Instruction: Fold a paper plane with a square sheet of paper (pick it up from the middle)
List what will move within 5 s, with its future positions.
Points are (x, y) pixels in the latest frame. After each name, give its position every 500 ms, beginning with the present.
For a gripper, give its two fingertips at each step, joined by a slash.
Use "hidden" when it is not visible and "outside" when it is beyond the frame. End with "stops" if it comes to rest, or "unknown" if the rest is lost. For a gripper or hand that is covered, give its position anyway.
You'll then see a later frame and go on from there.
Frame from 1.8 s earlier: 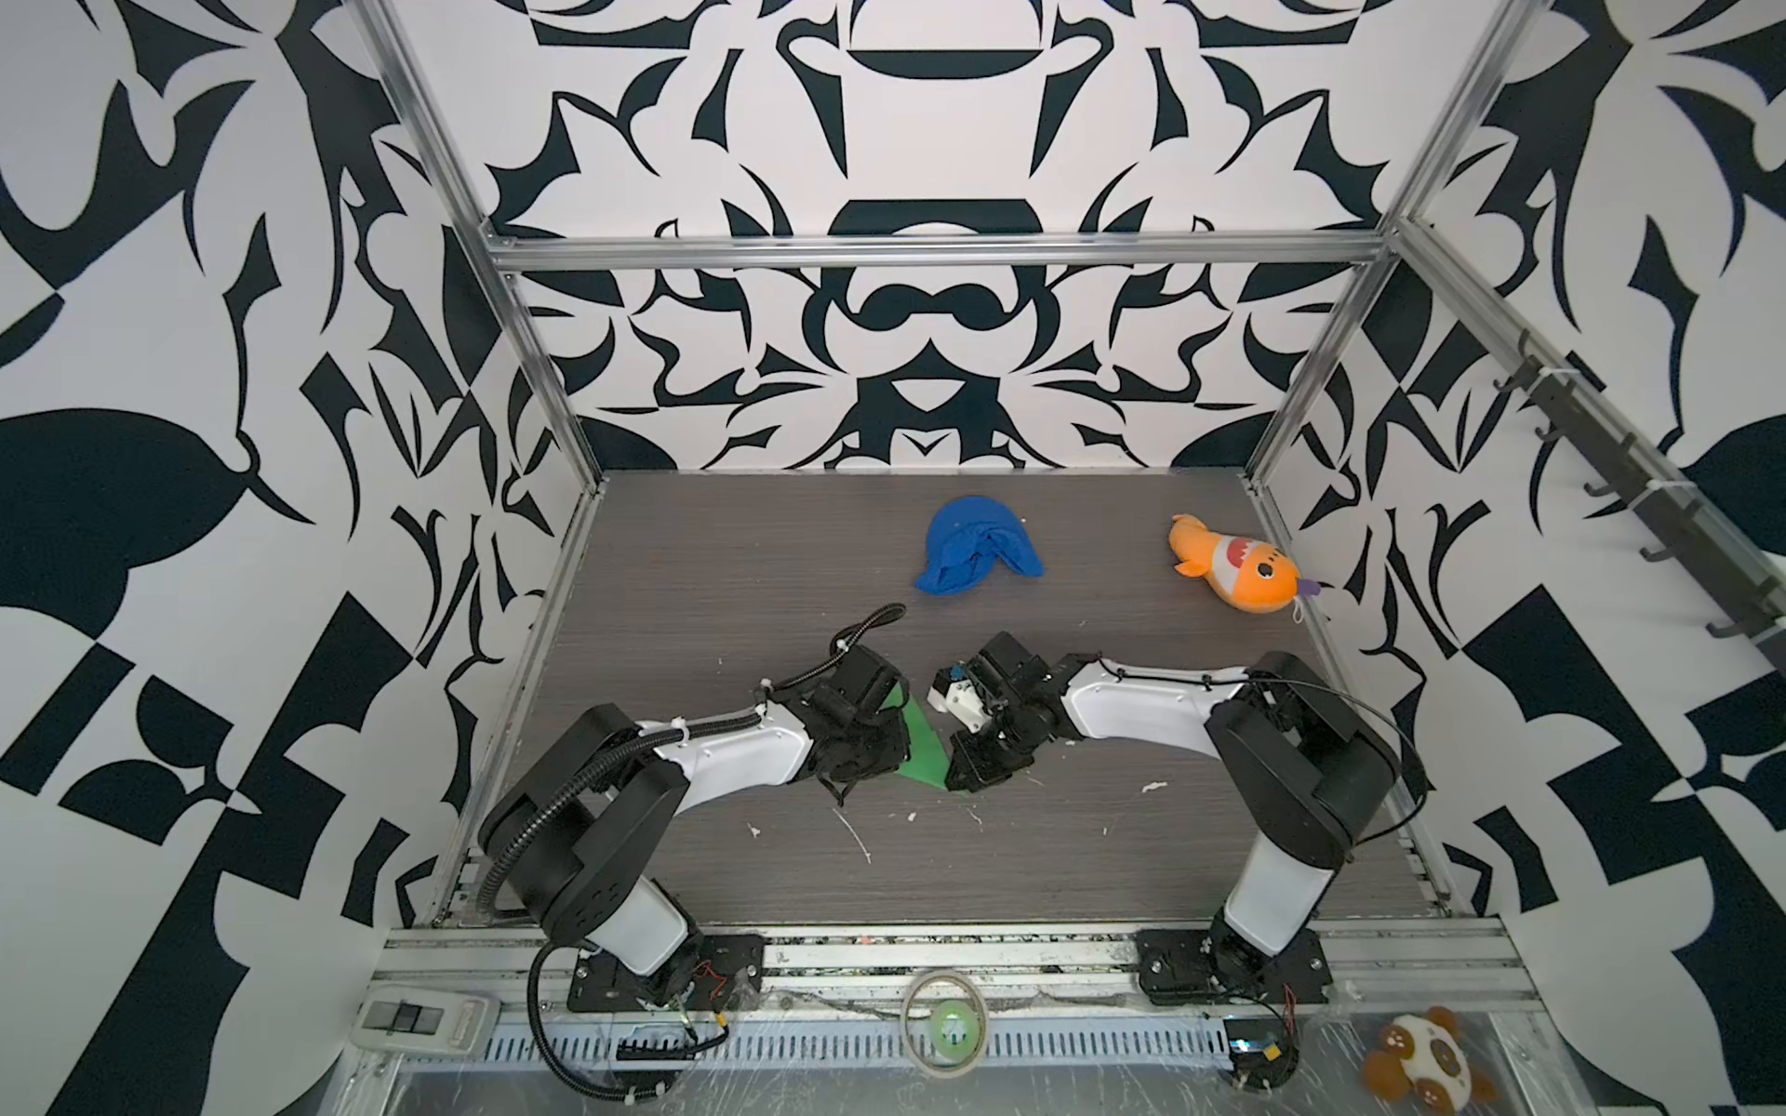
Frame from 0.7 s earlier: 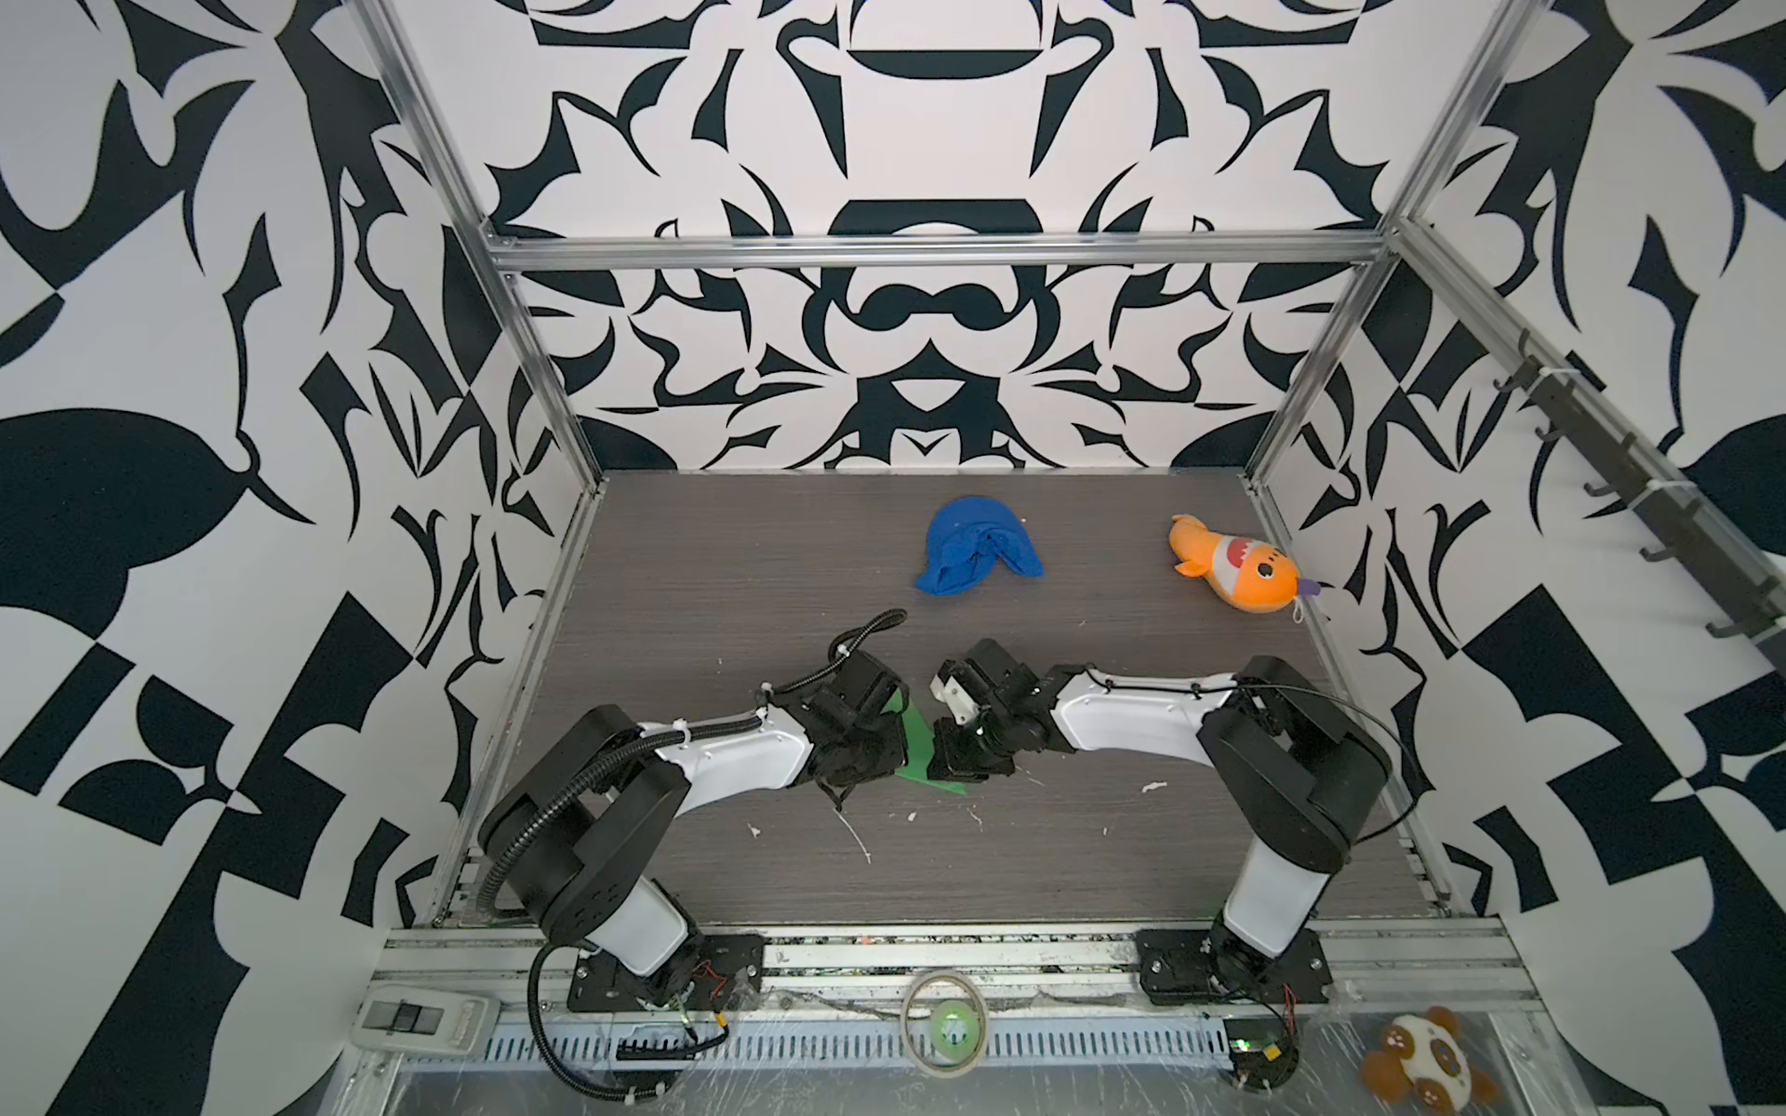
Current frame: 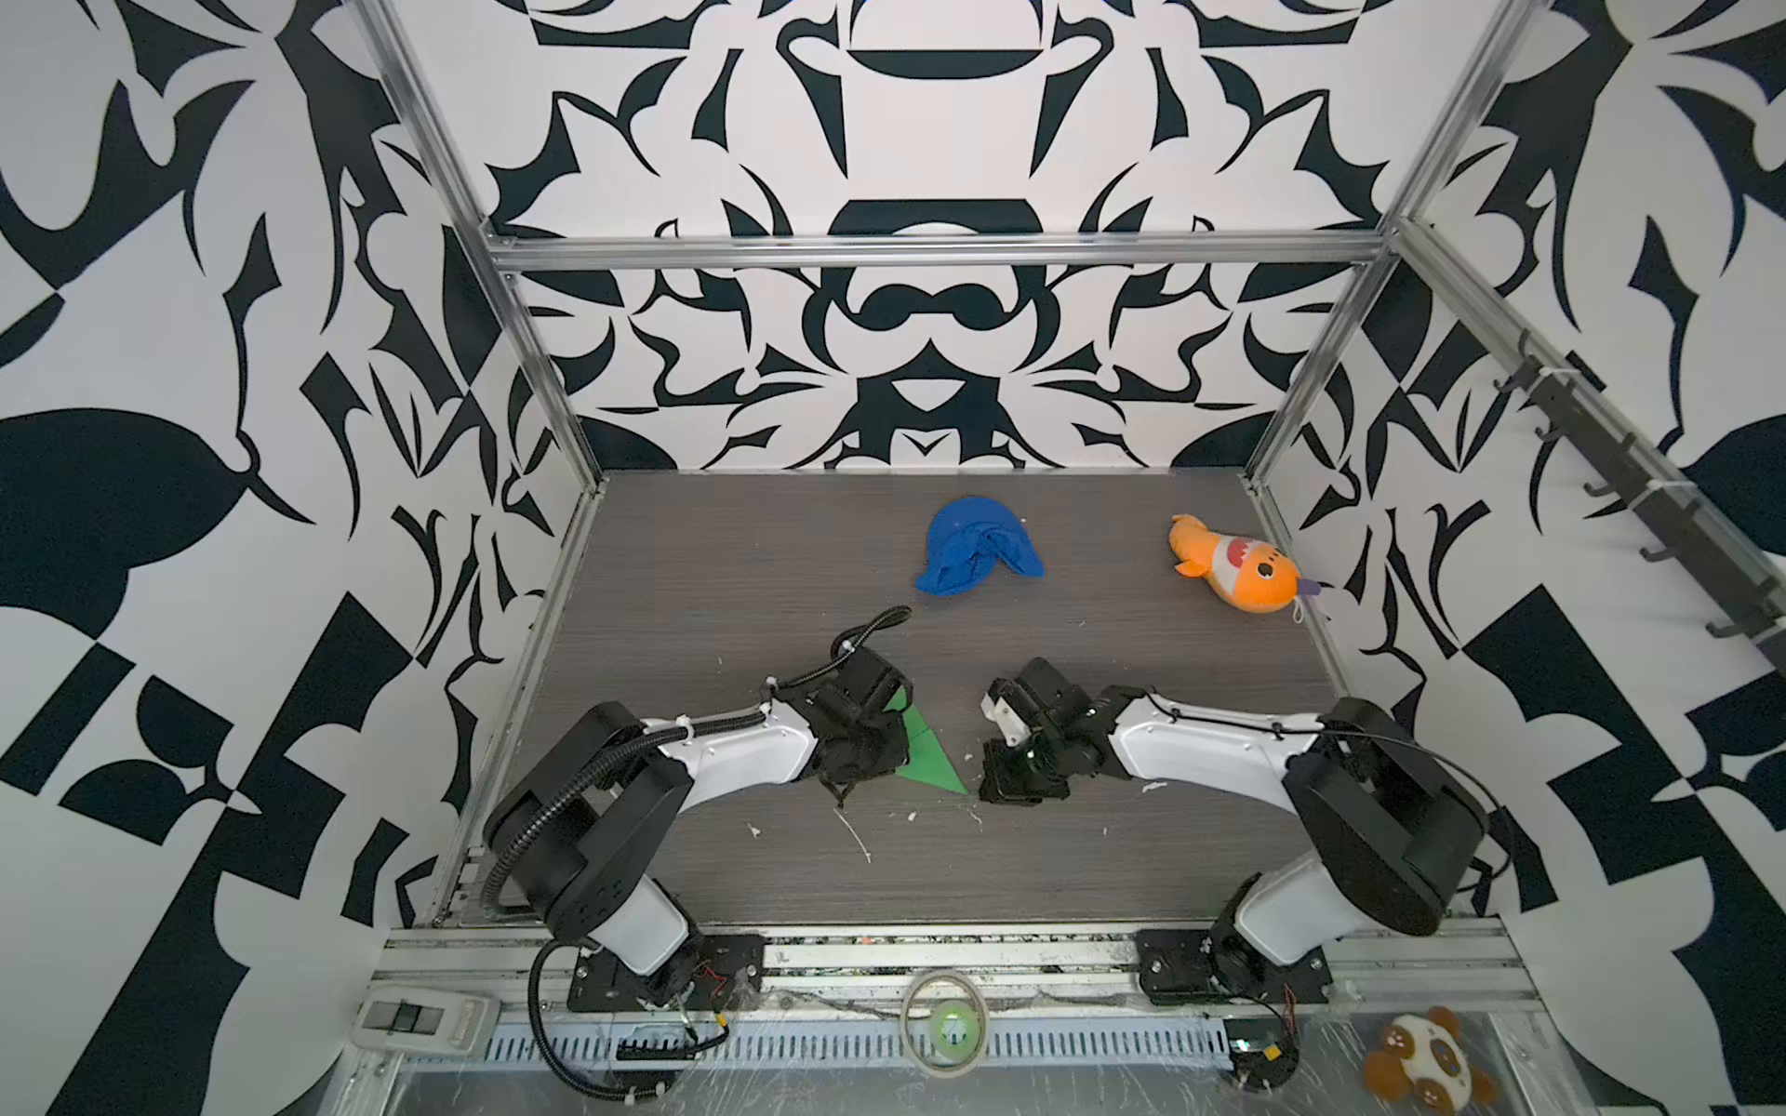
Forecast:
green folded paper: (896, 734) (896, 731) (894, 727) (899, 716) (904, 707) (899, 706) (896, 704) (894, 699) stops
robot's left gripper: (893, 755)/(896, 755) (865, 726)/(900, 709) (830, 770)/(879, 733) (853, 759)/(901, 726) (865, 745)/(905, 722) (872, 731)/(912, 701) (891, 708)/(920, 684) (895, 698)/(914, 686) (897, 701)/(906, 695) (896, 706)/(898, 705) (886, 704)/(887, 703)
robot's right gripper: (982, 795)/(982, 795) (936, 740)/(953, 734) (920, 750)/(930, 742) (922, 720)/(922, 720) (928, 721)/(928, 721) (920, 706)/(920, 706) (918, 695)/(918, 695) (923, 696)/(923, 696) (926, 702)/(926, 702) (949, 692)/(963, 690) (919, 735)/(936, 714)

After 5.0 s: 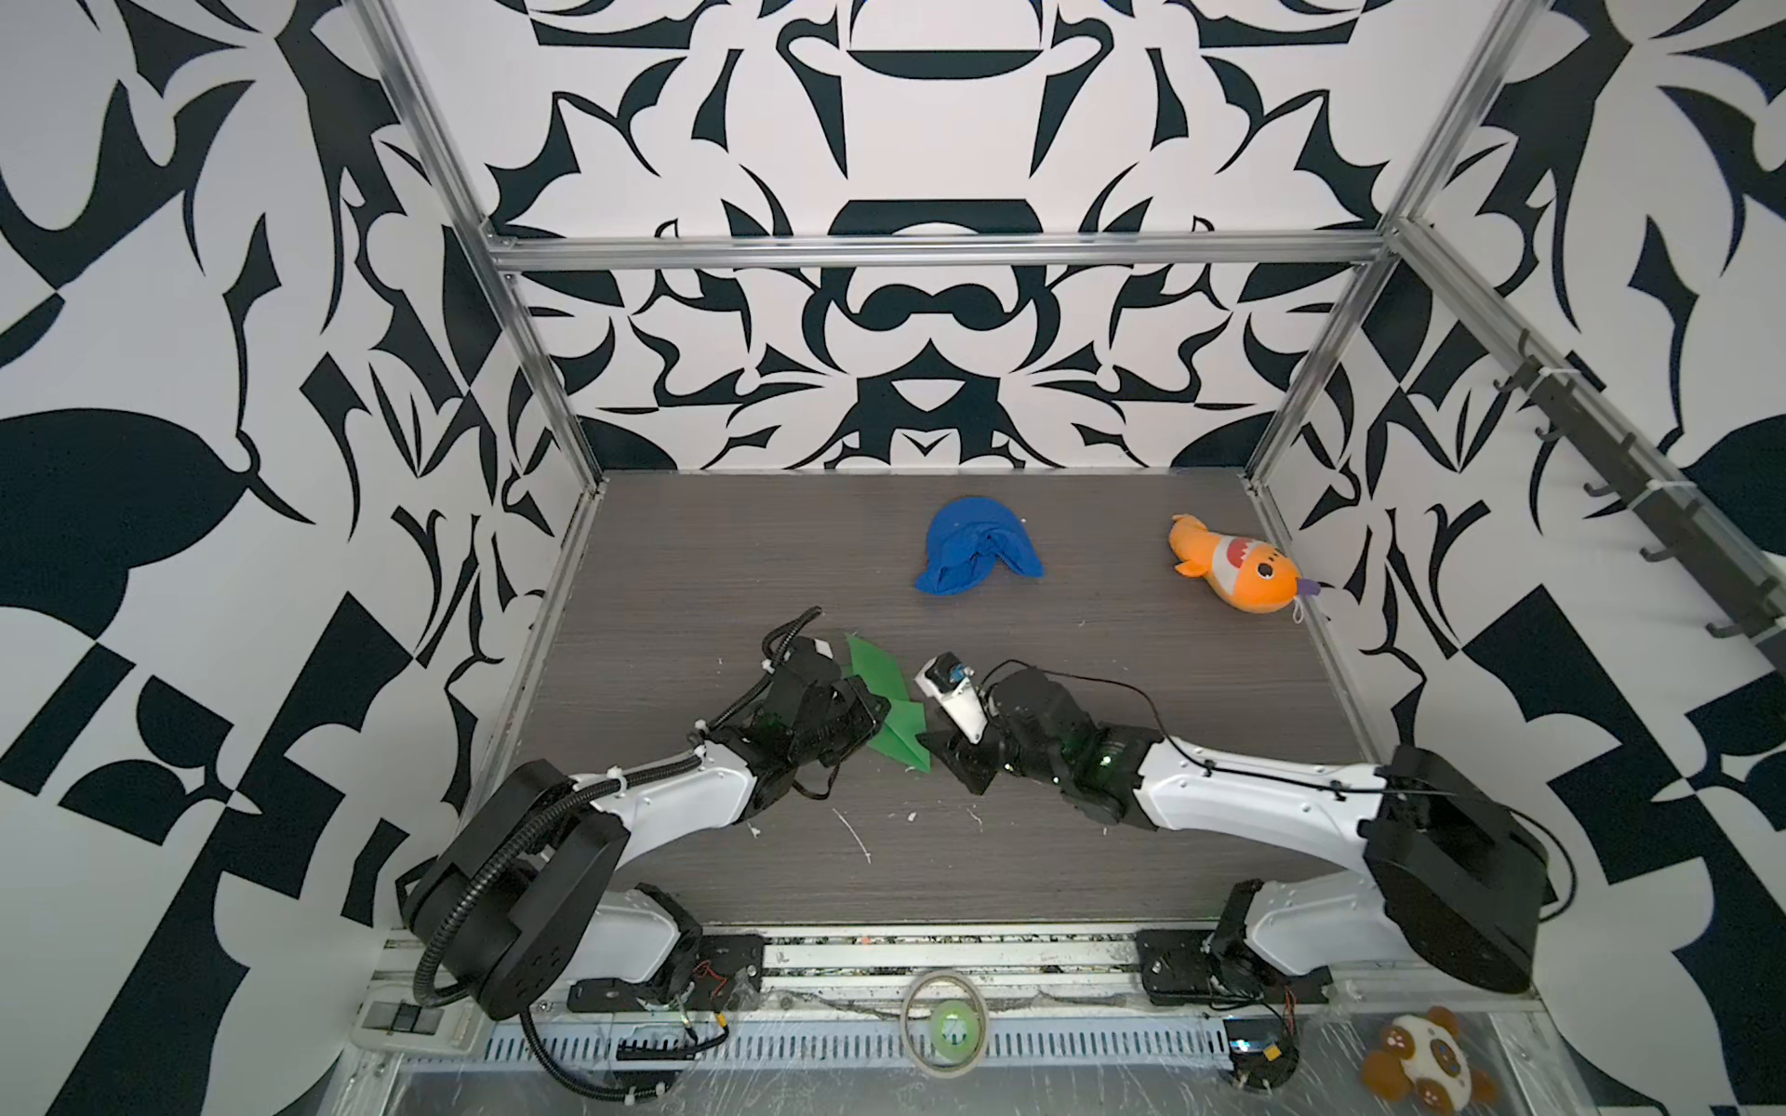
green folded paper: (882, 700) (871, 700) (860, 711) (854, 723) (851, 725) (849, 728) (843, 741) (845, 738) (848, 730) stops
robot's left gripper: (886, 704)/(887, 703) (880, 713)/(881, 711) (874, 713)/(878, 707) (856, 723)/(862, 715) (857, 725)/(857, 725) (854, 727)/(858, 721) (790, 716)/(808, 685) (789, 731)/(810, 699) (813, 741)/(829, 718) (845, 748)/(851, 741) (850, 744)/(853, 740)
robot's right gripper: (919, 735)/(936, 714) (894, 763)/(904, 742) (899, 752)/(902, 747) (909, 757)/(909, 755) (894, 762)/(899, 750) (891, 753)/(892, 751) (886, 764)/(886, 764) (877, 757)/(877, 757) stops

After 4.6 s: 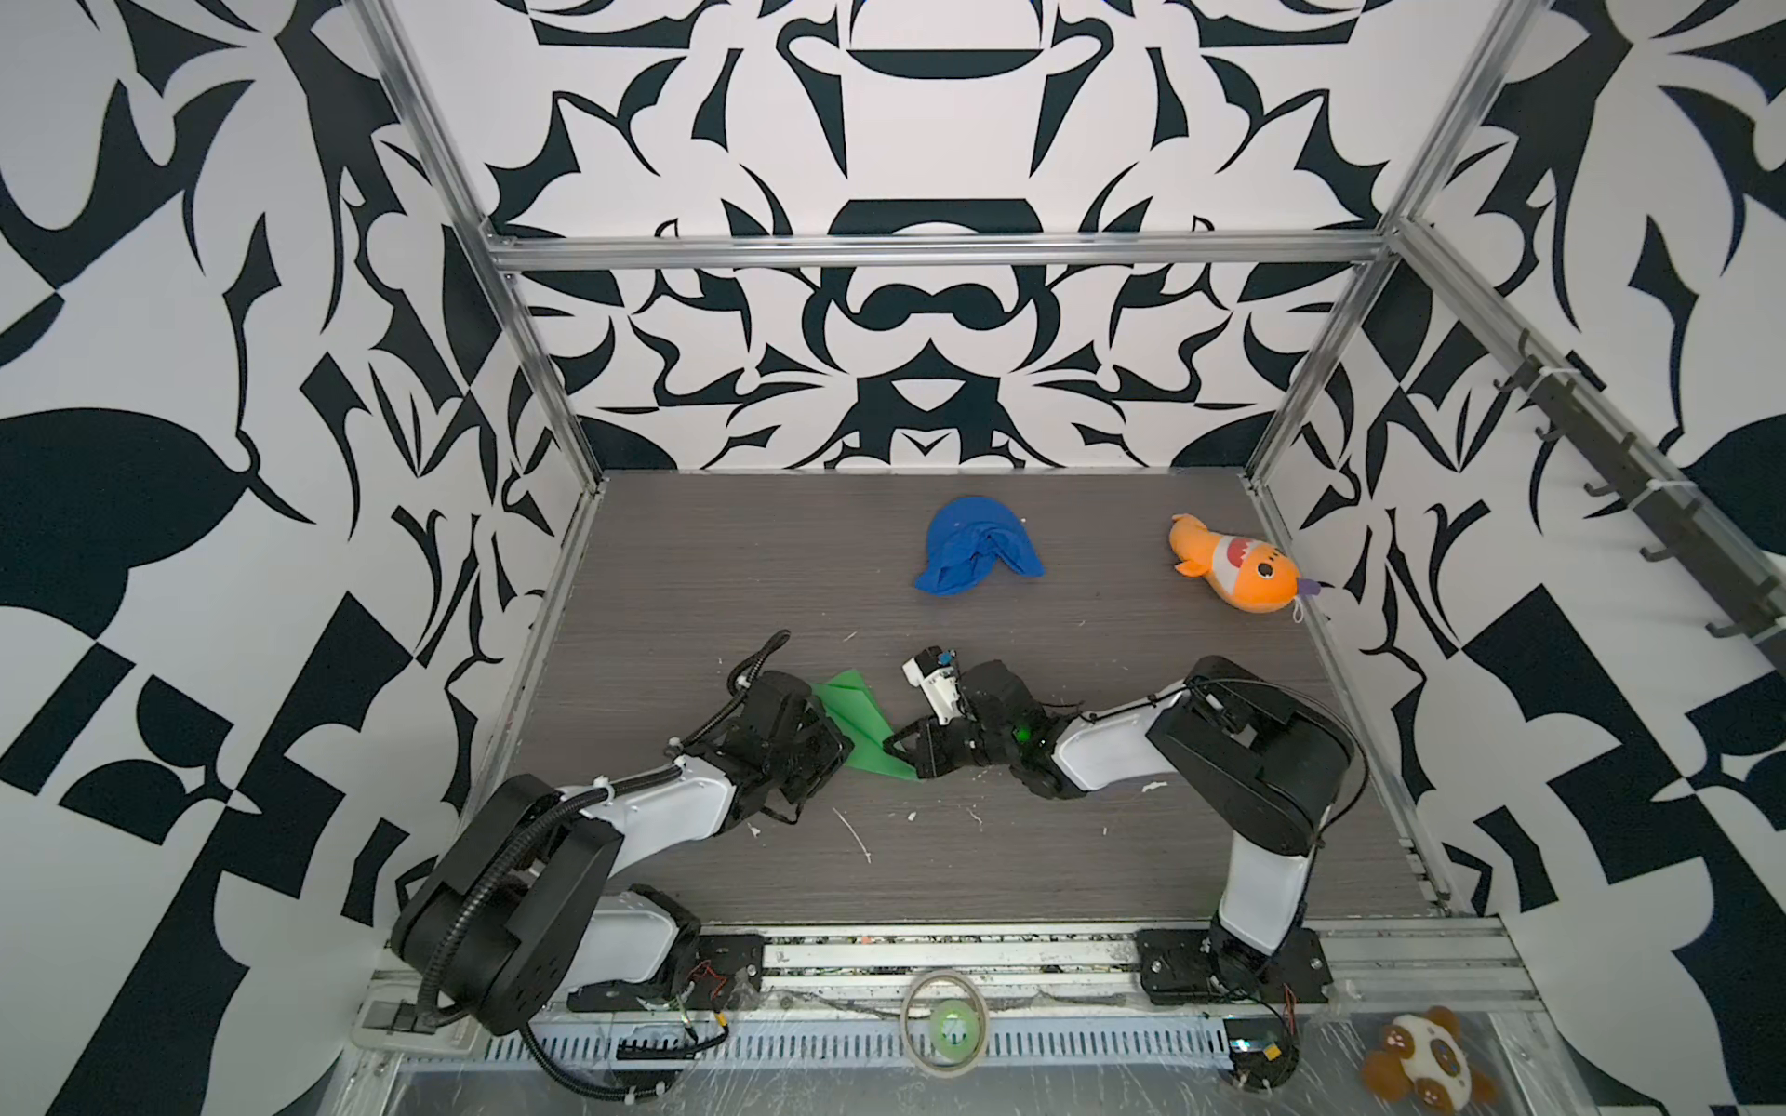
robot's left gripper: (847, 749)/(852, 743) (850, 747)/(853, 744) (851, 746)/(854, 743) (851, 747)/(852, 744) (851, 747)/(852, 745) (864, 718)/(869, 713) stops

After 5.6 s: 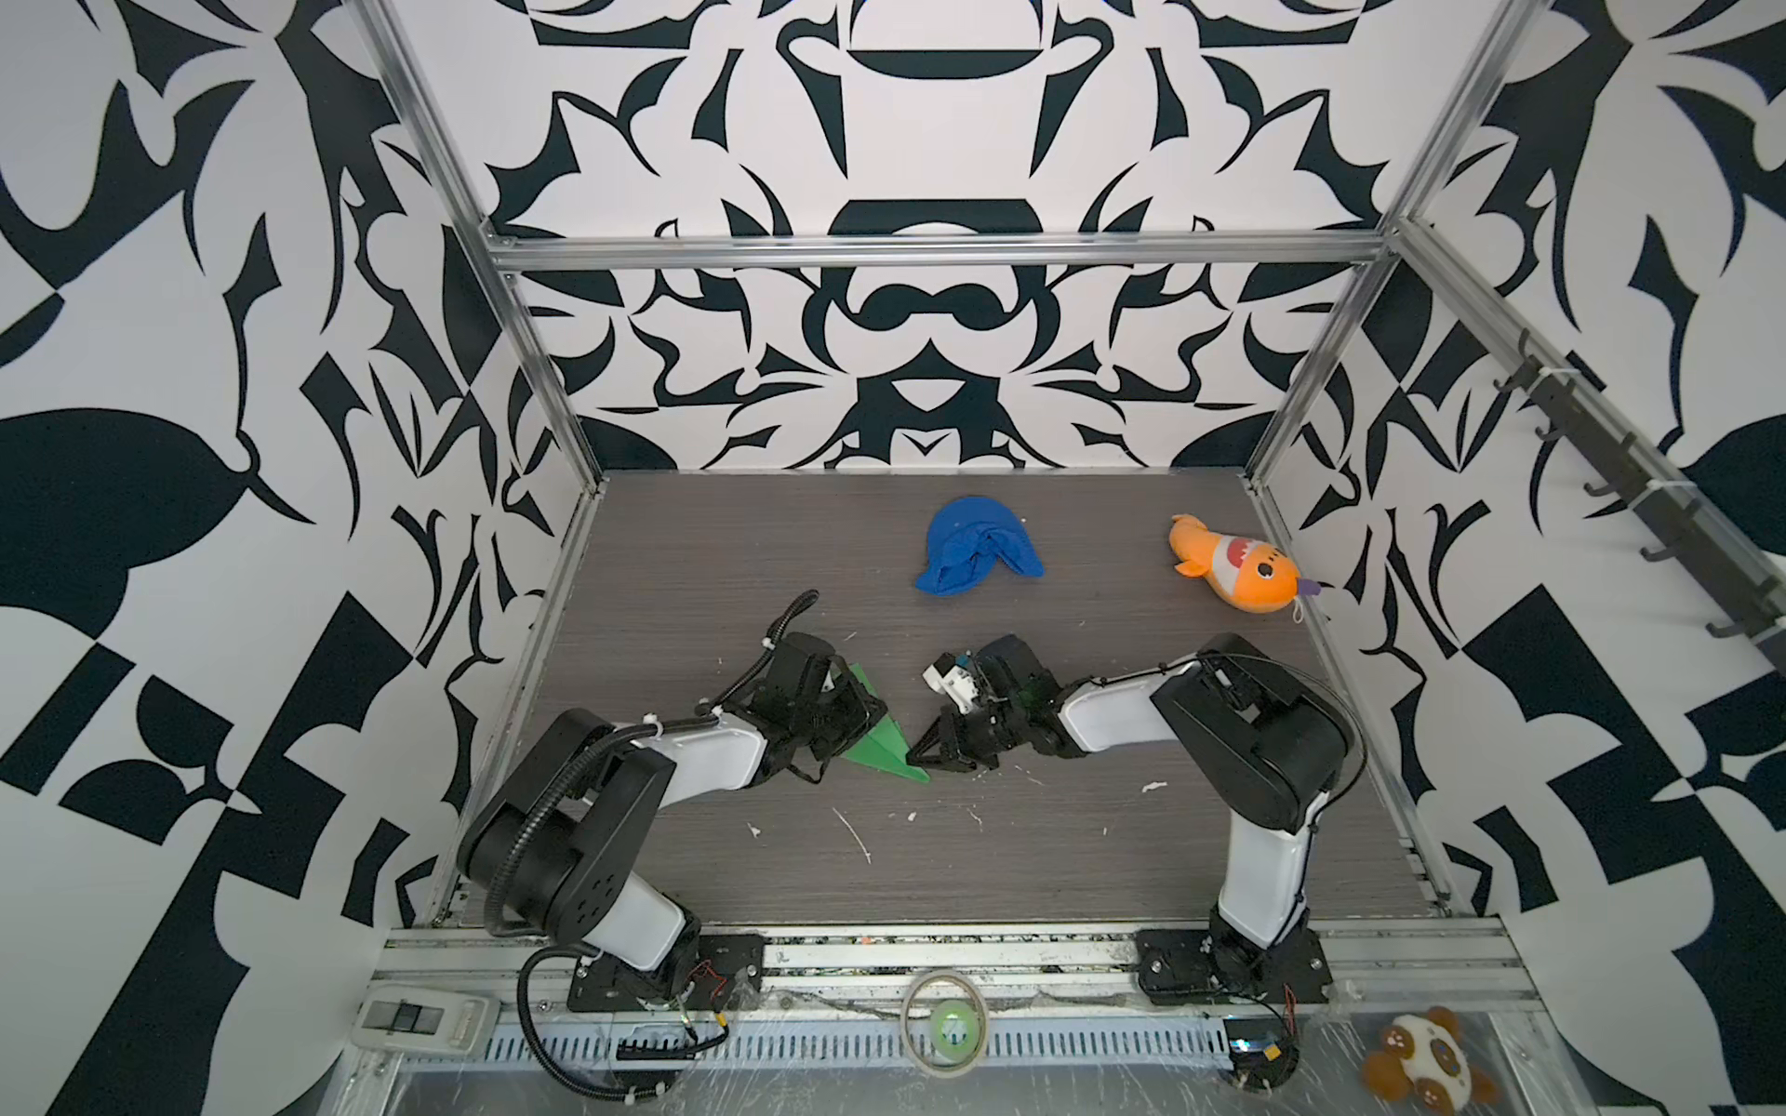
robot's right gripper: (909, 763)/(910, 763) (910, 761)/(910, 761) (911, 760)/(911, 760) (910, 760)/(912, 761) (924, 765)/(927, 766) (926, 756)/(929, 756) (907, 760)/(907, 760) (912, 767)/(912, 767) (937, 791)/(937, 791) (912, 759)/(912, 759) (939, 791)/(939, 791)

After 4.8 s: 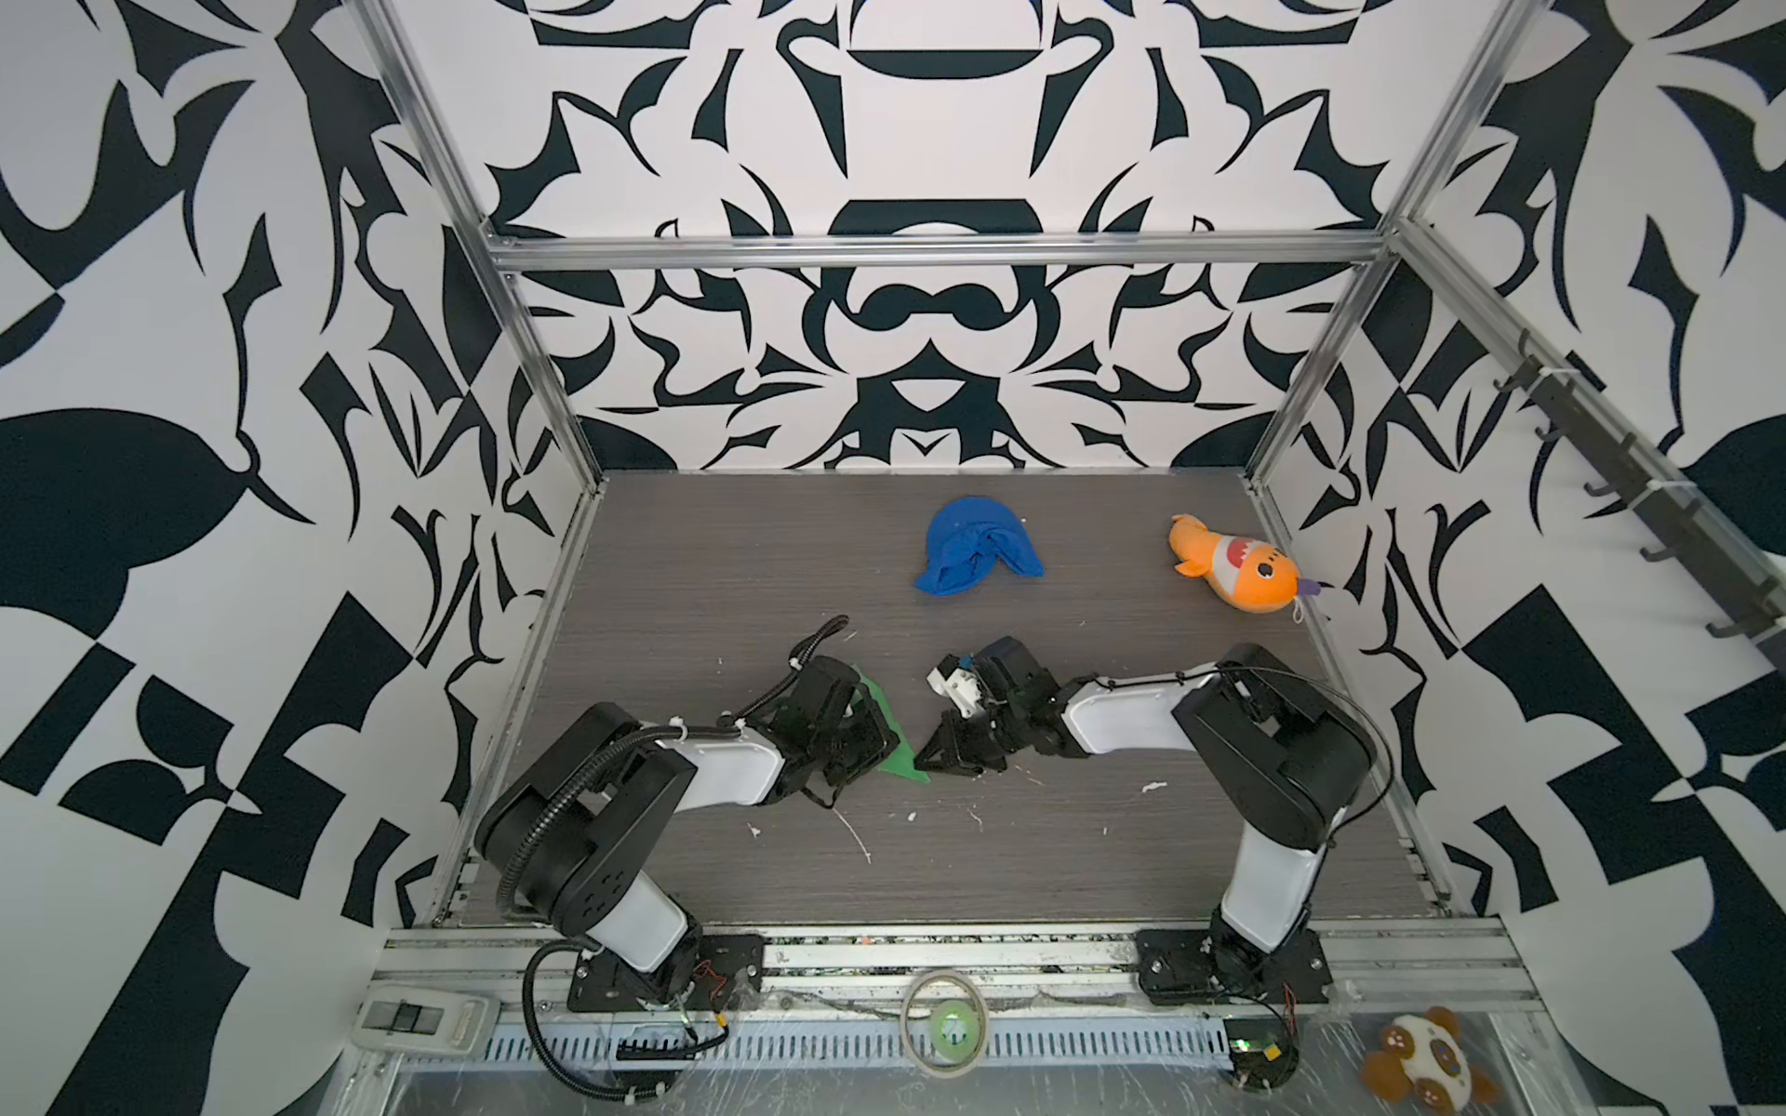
robot's left gripper: (894, 740)/(896, 739) (894, 740)/(895, 739) (894, 739)/(895, 739) (893, 739)/(896, 737) (883, 706)/(893, 703) (885, 732)/(891, 731) (880, 735)/(886, 734) (880, 738)/(886, 737) (867, 733)/(872, 732) (855, 719)/(860, 718) (830, 703)/(835, 701)

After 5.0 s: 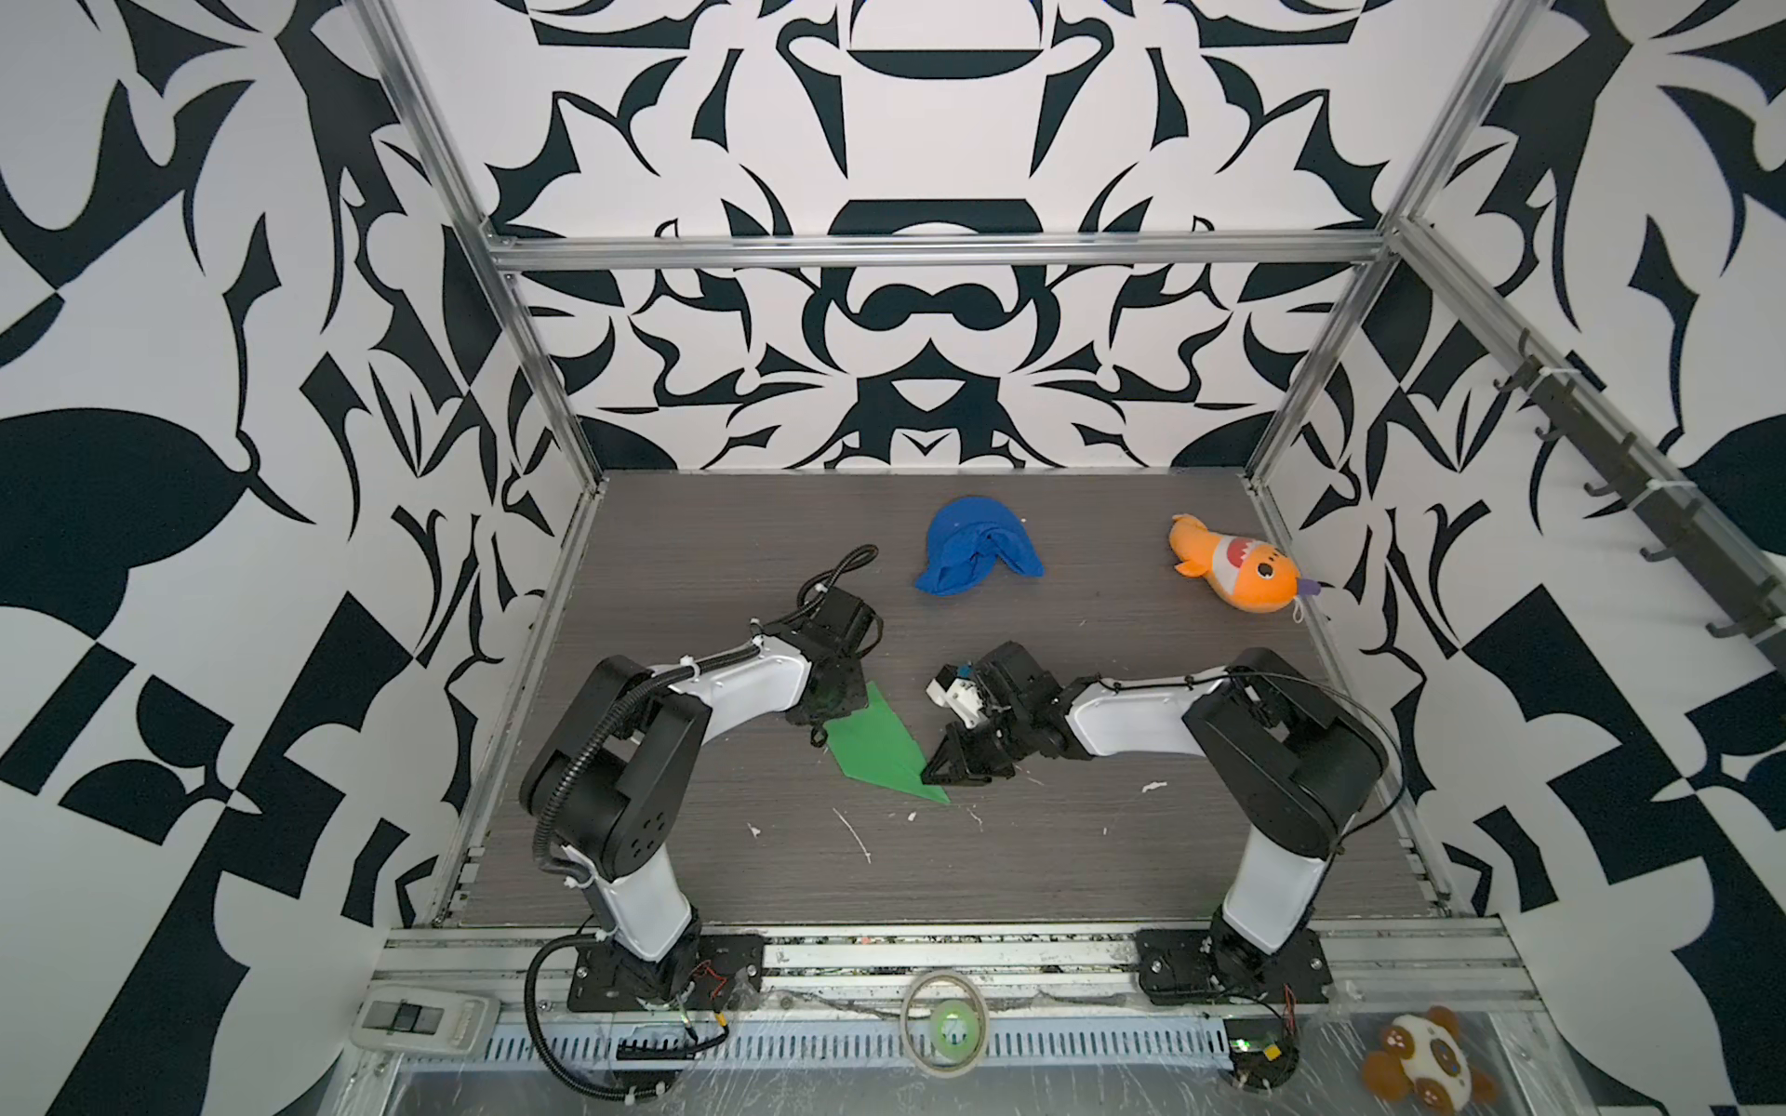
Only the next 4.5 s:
robot's left gripper: (830, 703)/(835, 701) (801, 700)/(813, 697) (889, 732)/(898, 731) (902, 758)/(907, 758) (891, 751)/(897, 751) (862, 730)/(867, 731) (831, 710)/(836, 709) (789, 699)/(798, 697) (855, 722)/(863, 720) (867, 730)/(870, 729)

